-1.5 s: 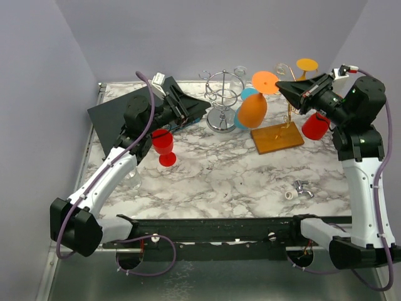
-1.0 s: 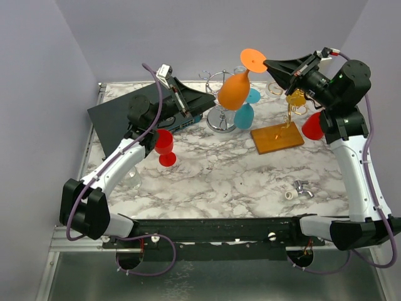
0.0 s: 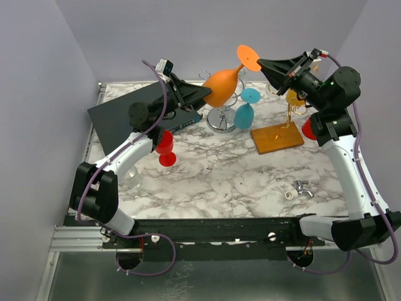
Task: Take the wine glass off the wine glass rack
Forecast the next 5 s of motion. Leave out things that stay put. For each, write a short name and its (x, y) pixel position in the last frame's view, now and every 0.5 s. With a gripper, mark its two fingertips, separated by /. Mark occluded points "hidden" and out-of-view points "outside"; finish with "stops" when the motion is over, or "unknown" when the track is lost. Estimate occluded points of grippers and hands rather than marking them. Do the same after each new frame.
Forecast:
orange wine glass: (227, 80) (216, 99) (206, 117) (196, 136) (196, 136) (195, 140) stops
robot's left gripper: (215, 92)/(211, 89) (210, 87)/(210, 87) (213, 98)/(213, 98) (206, 136)/(206, 136) (207, 141)/(207, 141) (206, 145)/(206, 145) (200, 148)/(200, 148) (197, 148)/(202, 149) (195, 143)/(206, 145) (194, 137)/(207, 138) (199, 125)/(214, 125)
robot's right gripper: (257, 63)/(257, 63) (257, 68)/(254, 84) (287, 66)/(300, 80) (283, 77)/(301, 87) (285, 78)/(303, 88) (287, 82)/(306, 91) (285, 85)/(304, 94) (286, 85)/(305, 94) (292, 90)/(313, 101) (293, 80)/(314, 92) (293, 70)/(315, 83)

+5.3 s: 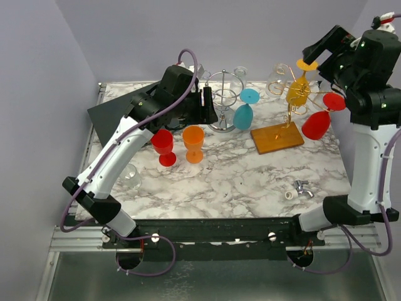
red wine glass: (320, 119) (320, 119) (320, 119) (320, 119) (320, 119) (322, 119) (327, 122) (331, 126) (323, 126) (320, 120) (321, 117)
robot's left gripper: (203, 119)/(218, 119) (208, 124)/(222, 124) (208, 129)/(221, 131) (208, 128)/(221, 130) (209, 128)/(222, 129) (209, 128)/(222, 129) (209, 127)/(222, 128) stops
robot's right gripper: (308, 50)/(330, 66) (354, 80)/(371, 103) (332, 107)/(342, 127) (340, 103)/(345, 116) (341, 103)/(344, 111) (342, 104)/(343, 108) (344, 103)/(344, 103) (343, 107)/(343, 107) (335, 107)/(335, 107) (334, 101)/(334, 101) (337, 99)/(337, 99)

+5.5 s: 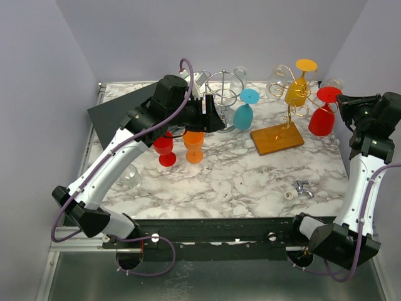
red wine glass: (323, 114) (330, 117) (336, 120) (336, 120) (310, 112) (284, 97) (260, 78) (236, 59) (223, 53) (217, 55) (212, 64)
robot's left gripper: (212, 125)/(225, 126) (212, 125)/(225, 126) (213, 124)/(226, 126) (214, 124)/(227, 125) (214, 127)/(227, 127) (222, 99)/(231, 96) (209, 75)/(213, 68) (205, 68)/(205, 59) (204, 65)/(202, 59) (201, 60)/(199, 58) (196, 60)/(196, 60)
robot's right gripper: (340, 97)/(340, 97) (346, 98)/(346, 98) (353, 102)/(353, 102) (350, 103)/(350, 103) (322, 100)/(322, 100) (330, 57)/(330, 57) (276, 28)/(276, 28) (256, 23)/(256, 23) (249, 28)/(249, 28) (247, 32)/(247, 32) (253, 33)/(251, 50)

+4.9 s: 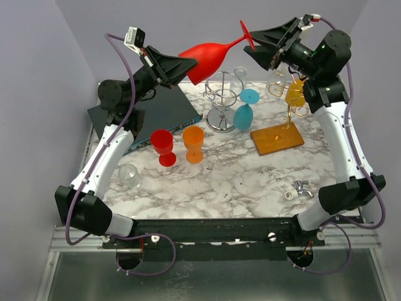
red wine glass: (212, 56) (210, 94) (213, 127) (221, 142) (223, 142) (222, 145) (223, 145) stops
robot's left gripper: (196, 59)/(196, 59) (193, 79)/(193, 79) (221, 135)/(221, 135) (232, 144)/(232, 144) (233, 147)/(233, 147) (231, 149)/(232, 149) (231, 145)/(236, 148) (230, 141)/(240, 145) (227, 125)/(241, 130) (216, 123)/(231, 129) (213, 131)/(228, 137)
robot's right gripper: (249, 34)/(246, 48) (281, 38)/(290, 53) (286, 55)/(304, 66) (298, 62)/(318, 73) (314, 69)/(334, 80) (312, 72)/(333, 84) (311, 74)/(332, 86) (306, 70)/(327, 83) (302, 45)/(325, 61) (345, 41)/(361, 62) (350, 73)/(360, 92)

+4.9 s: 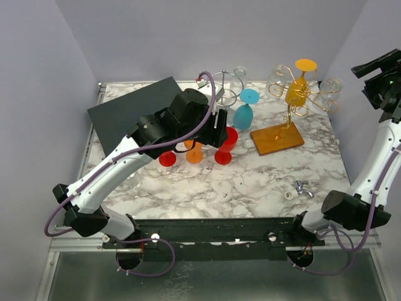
robot's right gripper: (354, 69)/(365, 89) (348, 76)/(353, 91) (344, 81)/(347, 92) (344, 81)/(346, 89) (344, 81)/(345, 86) (342, 81)/(343, 86) (343, 80)/(344, 85) (341, 81)/(342, 86) (341, 80)/(341, 85) stops

